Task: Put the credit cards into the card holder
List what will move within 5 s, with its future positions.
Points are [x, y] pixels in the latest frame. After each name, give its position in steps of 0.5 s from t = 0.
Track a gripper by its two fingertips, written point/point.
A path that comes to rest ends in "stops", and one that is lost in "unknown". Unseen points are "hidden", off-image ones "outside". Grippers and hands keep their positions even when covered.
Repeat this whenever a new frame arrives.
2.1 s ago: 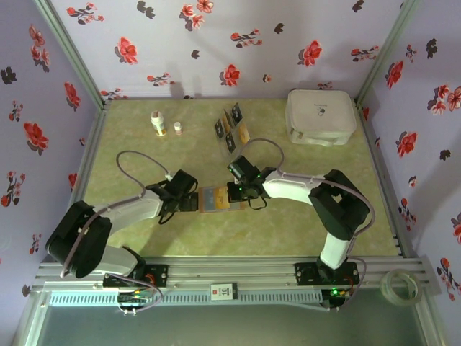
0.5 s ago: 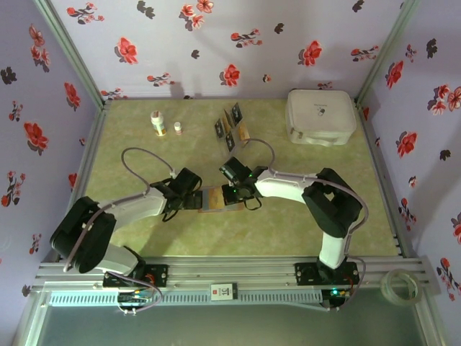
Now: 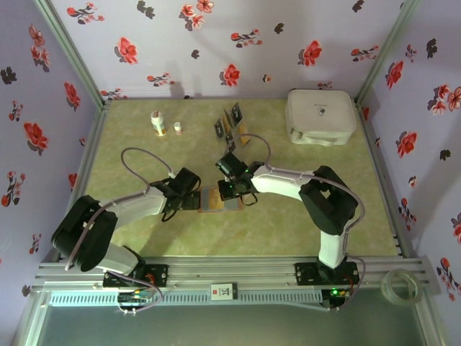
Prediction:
gold credit card: [216, 199] [215, 199] [212, 199] [208, 200] stops
robot's left gripper: [168, 199]/[193, 199] [168, 199]/[194, 199] [169, 199]/[194, 199] [168, 198]/[193, 198] [161, 194]/[187, 191] [164, 197]/[189, 195] [166, 198]/[191, 196] [166, 194]/[191, 192] [169, 203]/[194, 202] stops
robot's right gripper: [226, 193]/[226, 193] [224, 194]/[224, 194] [219, 195]/[219, 195] [215, 196]/[215, 196] [218, 190]/[218, 190] [217, 192]/[217, 192] [214, 193]/[214, 193] [215, 188]/[219, 187] [227, 188]/[236, 189] stops

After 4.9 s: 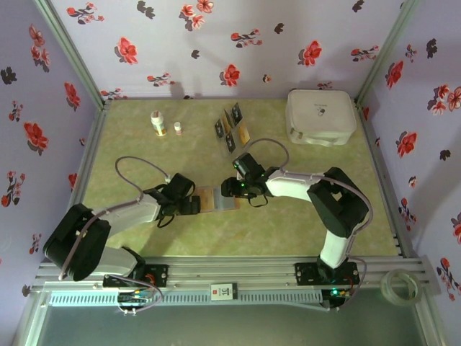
robot's right gripper: [225, 191]/[236, 192] [221, 193]/[232, 193] [214, 196]/[225, 196] [214, 190]/[224, 190] [224, 190]/[234, 189] [223, 192]/[234, 191] [221, 193]/[232, 192] [215, 195]/[225, 194] [223, 192]/[234, 191] [220, 193]/[231, 192] [205, 194]/[215, 194]

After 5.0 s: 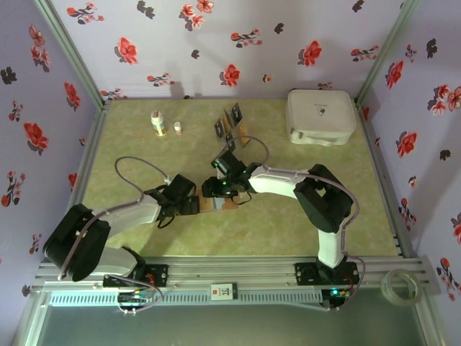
robot's left gripper: [168, 205]/[193, 204] [153, 199]/[179, 193] [153, 202]/[179, 197] [159, 201]/[184, 197] [163, 198]/[188, 196] [167, 197]/[192, 195] [168, 197]/[192, 195] [168, 197]/[193, 195] [168, 196]/[193, 194] [168, 197]/[193, 196] [174, 197]/[200, 198]
robot's right gripper: [205, 194]/[215, 194] [194, 192]/[204, 192] [192, 188]/[204, 188] [209, 153]/[234, 148] [226, 135]/[239, 132] [230, 138]/[236, 136] [230, 140]/[235, 139] [230, 141]/[232, 140] [230, 140]/[230, 140] [230, 139]/[230, 139] [235, 151]/[235, 151]

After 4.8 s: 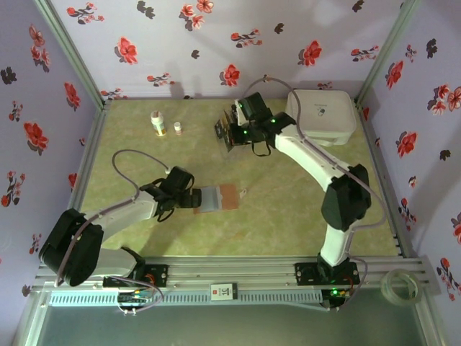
black credit card: [228, 140] [233, 168] [224, 179] [224, 184] [223, 185] [222, 187] [221, 193] [220, 192] [219, 193] [216, 193] [215, 193]
robot's right gripper: [232, 137]/[232, 137] [239, 168]/[239, 168] [231, 179]/[231, 179] [230, 184]/[230, 184] [230, 186]/[230, 186] [228, 187]/[228, 187] [227, 193]/[227, 193] [226, 193]/[226, 193] [225, 194]/[225, 194] [223, 193]/[223, 193] [221, 195]/[221, 195]

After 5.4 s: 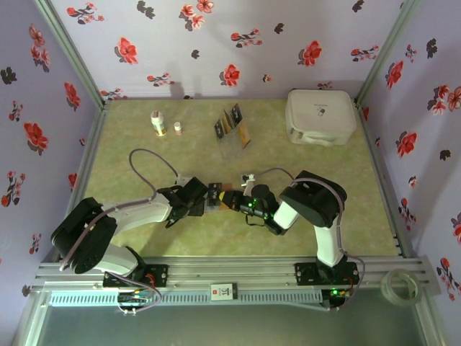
black credit card: [215, 195] [215, 197] [214, 198] [210, 199] [211, 199] [212, 199] [212, 199] [212, 199] [210, 200] [207, 202] [206, 202]
robot's left gripper: [170, 201]/[196, 203] [170, 201]/[196, 203] [170, 201]/[196, 203] [170, 201]/[196, 203] [163, 198]/[189, 196] [160, 201]/[186, 197] [158, 209]/[183, 205] stops
robot's right gripper: [221, 196]/[221, 196] [221, 198]/[221, 198] [220, 200]/[220, 200] [217, 200]/[217, 200] [212, 196]/[219, 198] [215, 191]/[224, 191] [225, 193]/[225, 193] [223, 193]/[223, 193] [219, 194]/[219, 194] [212, 198]/[212, 198] [211, 198]/[211, 198]

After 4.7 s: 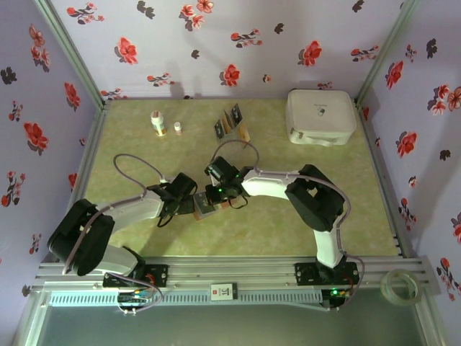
robot's left gripper: [161, 207]/[186, 204] [159, 208]/[184, 204] [157, 209]/[183, 206] [158, 207]/[184, 205] [162, 204]/[187, 203] [163, 203]/[189, 202] [164, 203]/[189, 202] [163, 197]/[189, 194] [178, 190]/[201, 188] [189, 197]/[211, 194] [191, 198]/[212, 195]
robot's right gripper: [210, 199]/[210, 199] [214, 192]/[214, 192] [222, 193]/[222, 193] [228, 194]/[228, 194] [219, 193]/[219, 193] [217, 197]/[217, 197] [216, 197]/[216, 197] [214, 182]/[224, 180] [243, 182]/[257, 183] [245, 188]/[257, 189] [248, 190]/[251, 190]

